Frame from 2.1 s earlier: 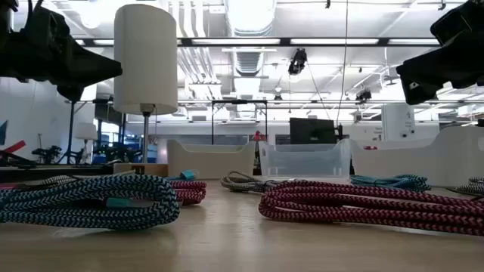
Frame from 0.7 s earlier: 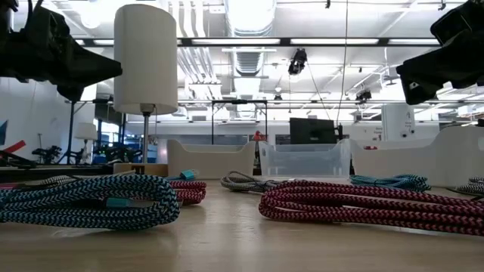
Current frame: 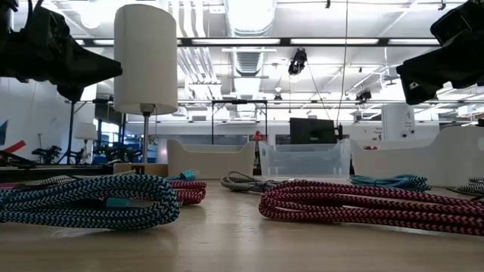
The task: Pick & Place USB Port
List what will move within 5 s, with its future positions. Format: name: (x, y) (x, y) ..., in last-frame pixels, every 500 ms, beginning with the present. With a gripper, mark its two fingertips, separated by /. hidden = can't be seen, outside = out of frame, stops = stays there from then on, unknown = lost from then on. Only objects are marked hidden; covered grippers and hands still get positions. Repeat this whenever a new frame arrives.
robot's left gripper: (118, 75)/(117, 71) (118, 75)/(117, 71) (118, 75)/(117, 71) (118, 75)/(117, 71) (118, 75)/(117, 72) (118, 75)/(117, 71) (118, 75)/(117, 72) (118, 75)/(117, 72) (118, 75)/(117, 71) (119, 70)/(118, 65) (119, 66)/(116, 61)

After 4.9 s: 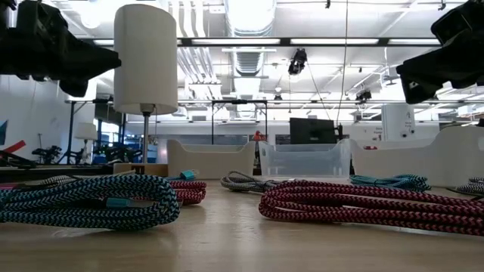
blue braided USB cable: (150, 181) (150, 181) (150, 181) (150, 181) (151, 181) (153, 180) (155, 180) (181, 130) (204, 113) (206, 136) hidden
robot's left gripper: (118, 67)/(116, 62) (125, 67)/(122, 56) (145, 63)/(143, 54) (159, 92)/(159, 84) (169, 133)/(174, 128) (158, 183)/(164, 184) (163, 187)/(165, 188) (202, 128)/(203, 128) (217, 113)/(218, 113) (218, 137)/(218, 137) (226, 140)/(227, 141)
robot's right gripper: (403, 68)/(399, 71) (399, 43)/(394, 46) (386, 14)/(381, 18) (346, 42)/(340, 49) (318, 39)/(314, 45) (303, 47)/(299, 51) (298, 46)/(295, 51) (298, 55)/(295, 59) stops

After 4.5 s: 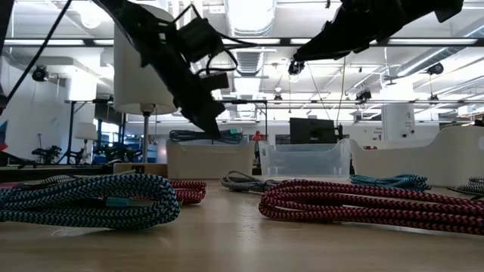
robot's left gripper: (217, 136)/(218, 137) (225, 141)/(226, 141) (223, 163)/(223, 163) (221, 161)/(222, 163) (222, 152)/(225, 157) (227, 130)/(229, 134) (205, 104)/(207, 107) (188, 99)/(191, 99) (193, 111)/(193, 109) stops
robot's right gripper: (298, 55)/(295, 59) (298, 55)/(294, 59) (298, 56)/(294, 59) (298, 57)/(295, 60) (298, 57)/(295, 60) (302, 65)/(299, 69) (306, 73)/(304, 77) (310, 82)/(310, 90) (335, 111)/(340, 119) (351, 147)/(359, 150) (357, 169)/(367, 166)

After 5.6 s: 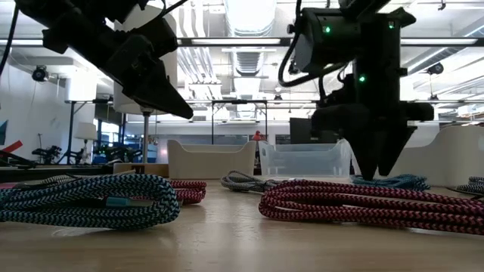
blue braided USB cable: (390, 183) (375, 182) (384, 181) (321, 132) (281, 89) (246, 76) (219, 70) (216, 71) (215, 73) (215, 80) (220, 79)
robot's left gripper: (191, 114)/(191, 112) (191, 114)/(191, 112) (191, 115)/(191, 112) (198, 103)/(199, 99) (203, 93)/(205, 88) (222, 85)/(225, 77) (227, 83)/(231, 74) (227, 82)/(227, 81) (225, 87)/(225, 87) (217, 100)/(218, 99) (221, 88)/(222, 88)
robot's right gripper: (369, 179)/(383, 175) (358, 185)/(370, 182) (353, 178)/(353, 178) (294, 114)/(294, 114) (264, 67)/(264, 67) (237, 61)/(237, 61) (213, 53)/(214, 54) (214, 54)/(214, 54) (214, 63)/(219, 67) (241, 56)/(248, 58) (277, 78)/(282, 80)

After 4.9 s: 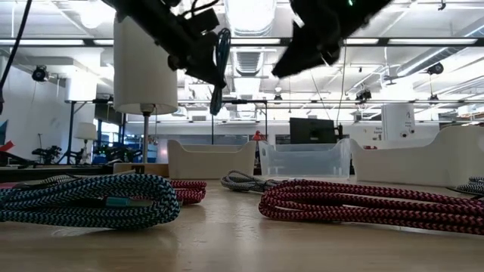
blue braided USB cable: (220, 72) (219, 108) (222, 134) (221, 141) (221, 143) (221, 151) hidden hidden hidden hidden hidden
robot's left gripper: (223, 85)/(223, 86) (218, 120)/(219, 120) (215, 149)/(215, 150) (210, 158)/(210, 159) (209, 158)/(210, 160) (210, 156)/(212, 161) (205, 153)/(207, 158) (208, 142)/(209, 143) (208, 101)/(208, 101) (189, 110)/(189, 110) (184, 101)/(180, 97)

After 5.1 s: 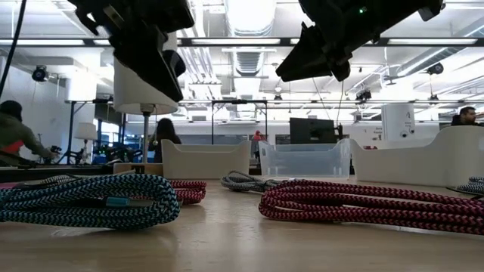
blue braided USB cable: (82, 202) (82, 202) (82, 202) (82, 202) (82, 205) (81, 208) (75, 207) (86, 199) (133, 162) (179, 125) (206, 103)
robot's left gripper: (180, 99)/(176, 95) (153, 74)/(145, 65) (76, 77)/(56, 60) (72, 95)/(46, 79) (59, 187)/(3, 182) (44, 205)/outside (27, 214)/outside (5, 231)/outside (31, 161)/(24, 159) (176, 99)/(175, 99) (212, 115)/(212, 116)

